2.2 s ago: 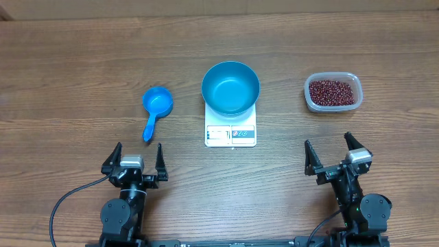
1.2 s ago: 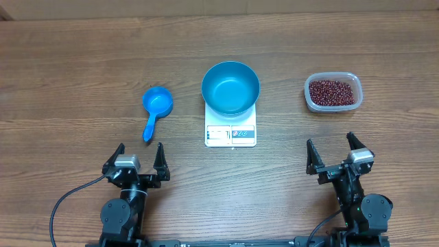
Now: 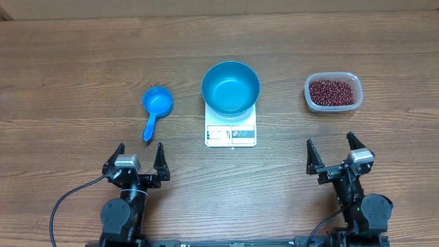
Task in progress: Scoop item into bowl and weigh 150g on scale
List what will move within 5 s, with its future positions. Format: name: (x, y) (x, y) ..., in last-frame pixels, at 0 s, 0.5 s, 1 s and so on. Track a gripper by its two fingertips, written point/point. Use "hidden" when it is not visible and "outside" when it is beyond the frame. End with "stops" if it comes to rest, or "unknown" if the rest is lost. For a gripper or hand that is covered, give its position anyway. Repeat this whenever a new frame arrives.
robot's left gripper: (125, 145)/(160, 145) (125, 145)/(160, 145) (125, 145)/(160, 145) (125, 145)/(160, 145) (125, 145)/(160, 145) (125, 145)/(160, 145) (125, 145)/(160, 145) (125, 144)/(160, 144) (125, 151)/(162, 153) (116, 134)/(159, 140) (144, 106)/(159, 108)

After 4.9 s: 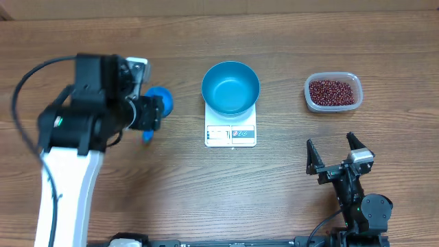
robot's left gripper: (138, 105)/(162, 108) (137, 118)/(164, 120) (143, 128)/(165, 129) (146, 131)/(165, 133) (158, 131)/(179, 131) (153, 124)/(183, 119) (158, 121)/(174, 117) (157, 123)/(169, 120) (157, 122)/(168, 119) (157, 120)/(164, 119) (159, 120)/(163, 119)

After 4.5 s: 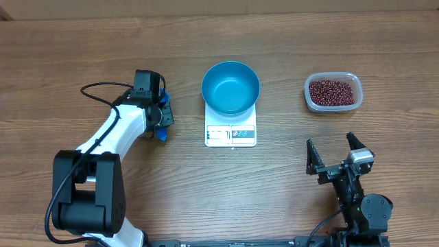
blue measuring scoop: (158, 108) (158, 108) (159, 108) (160, 107) (159, 104) (158, 101) (166, 89) (173, 77) (179, 67) (180, 68) (197, 69)
robot's left gripper: (157, 120)/(164, 119) (159, 120)/(163, 119) (156, 121)/(166, 118) (152, 120)/(170, 116) (158, 117)/(164, 115) (157, 110)/(163, 109) (164, 77)/(167, 74) (179, 80)/(182, 77) (181, 80)/(183, 77) (181, 80)/(183, 77) (199, 82)/(201, 79)
robot's right gripper: (310, 141)/(347, 134) (310, 141)/(347, 134) (310, 141)/(347, 134) (310, 141)/(347, 134) (310, 141)/(347, 134) (310, 141)/(347, 134) (310, 141)/(347, 134) (310, 141)/(347, 134) (307, 142)/(344, 133) (323, 135)/(362, 128) (312, 106)/(339, 98)

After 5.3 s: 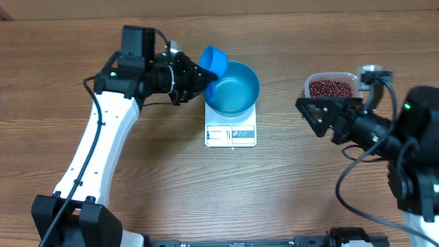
blue measuring scoop: (213, 69) (226, 75) (224, 75) (225, 74) (226, 74) (227, 74) (239, 73) (266, 70) (322, 65) (350, 77) (347, 93)
robot's left gripper: (214, 81)/(216, 77) (228, 87)/(230, 83) (226, 86)/(228, 81) (229, 85)/(230, 81) (230, 86)/(232, 82) (231, 85)/(233, 81) (229, 91)/(235, 76) (217, 76)/(239, 56) (184, 71)/(210, 61) (149, 82)/(181, 72) (146, 82)/(178, 72)
robot's right gripper: (298, 103)/(315, 101) (248, 95)/(266, 96) (222, 93)/(237, 96) (223, 92)/(231, 94) (229, 91)/(231, 91) (229, 90)/(232, 90) (231, 91)/(231, 91) (261, 89)/(261, 89) (340, 78)/(340, 78) (354, 84)/(354, 84) (347, 92)/(347, 92)

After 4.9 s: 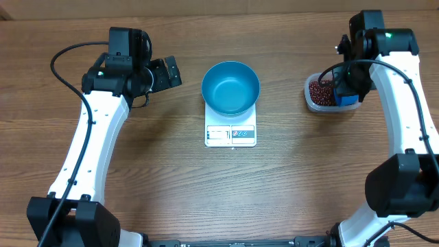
robot's right gripper: (347, 92)/(347, 92) (346, 90)/(347, 89) (338, 90)/(355, 87) (327, 88)/(356, 84) (332, 80)/(369, 80) (365, 84)/(401, 99) (343, 115)/(359, 132) (340, 121)/(345, 127) (341, 121)/(343, 123) (341, 120)/(342, 120) (345, 103)/(345, 103)

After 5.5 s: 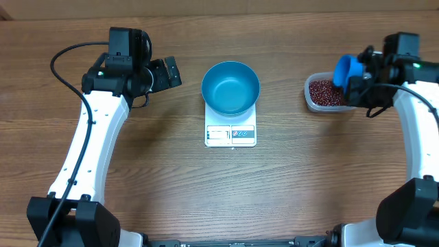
blue measuring scoop: (348, 77) hidden hidden hidden hidden (342, 95) (342, 95) (343, 94) (343, 94) (341, 95) (338, 95)
robot's right gripper: (349, 99)/(349, 99) (356, 104)/(357, 104) (350, 105)/(350, 105) (349, 107)/(349, 107) (351, 108)/(351, 108) (341, 106)/(352, 101) (332, 102)/(364, 95) (335, 106)/(360, 119) (319, 117)/(337, 128) (321, 117)/(327, 120) (331, 120)/(331, 120)

